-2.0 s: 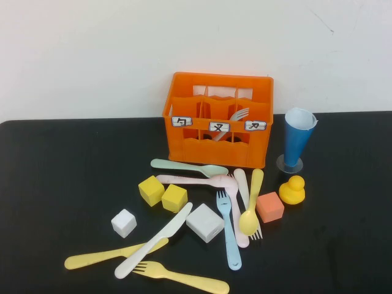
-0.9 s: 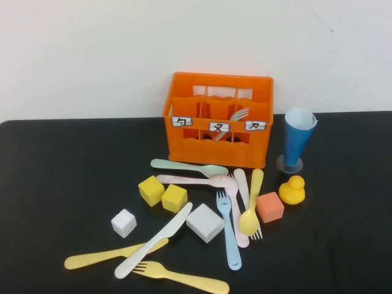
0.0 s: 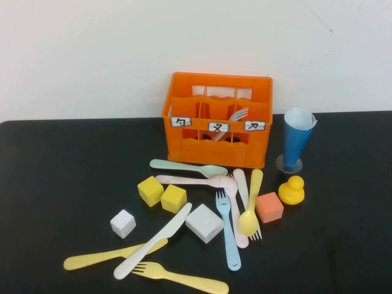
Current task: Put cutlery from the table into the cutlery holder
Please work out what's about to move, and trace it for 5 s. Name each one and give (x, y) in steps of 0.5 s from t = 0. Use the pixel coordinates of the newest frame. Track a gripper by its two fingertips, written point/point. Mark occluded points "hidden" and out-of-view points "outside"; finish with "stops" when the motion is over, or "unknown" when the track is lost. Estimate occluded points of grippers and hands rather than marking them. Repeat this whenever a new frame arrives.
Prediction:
white plastic knife: (154, 241) (154, 241) (154, 241) (154, 241) (154, 241) (154, 242) (156, 236) (160, 217) (170, 129) (138, 73) (201, 74)
robot's left gripper: outside (37, 249)/(37, 249) (106, 243)/(108, 246) (154, 225)/(167, 242) (164, 230)/(177, 246) (168, 238)/(174, 245) (170, 234)/(176, 241) (172, 211)/(179, 217) (173, 121)/(183, 126) (141, 67)/(152, 68) (201, 67)/(211, 69)

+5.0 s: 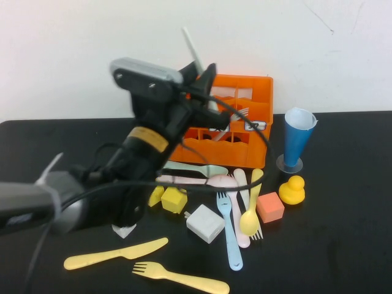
white plastic knife: (201, 74) (236, 47) (254, 70) (254, 85) (244, 108) stops
robot's left gripper: (201, 67)/(211, 69) (238, 41)/(248, 43) (254, 66)/(263, 69) (254, 81)/(262, 84) (243, 75)/(261, 81) (200, 28)/(201, 29) (118, 136)/(118, 136) (124, 276)/(124, 276) (116, 281)/(118, 283) (108, 247)/(110, 252) (109, 230)/(117, 253)

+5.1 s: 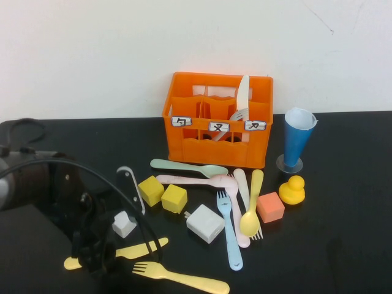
yellow plastic knife: (116, 254) (117, 252) (118, 231) (112, 161) (158, 120) (205, 78) (244, 52) (251, 87) (252, 110) stops
robot's left gripper: (109, 237)/(116, 260) (110, 248)/(115, 268) (116, 238)/(118, 244) (87, 164)/(93, 166) (130, 98)/(138, 101) (195, 66)/(200, 67) (245, 64)/(250, 66) (258, 84)/(267, 87) (261, 55)/(266, 57) (201, 95)/(201, 95) (80, 129)/(80, 129)

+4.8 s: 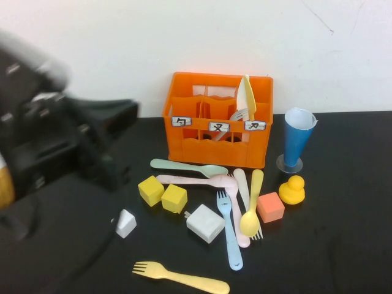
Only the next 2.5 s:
robot's left gripper: (131, 109)/(131, 109) (1, 174)/(1, 174) outside outside outside outside

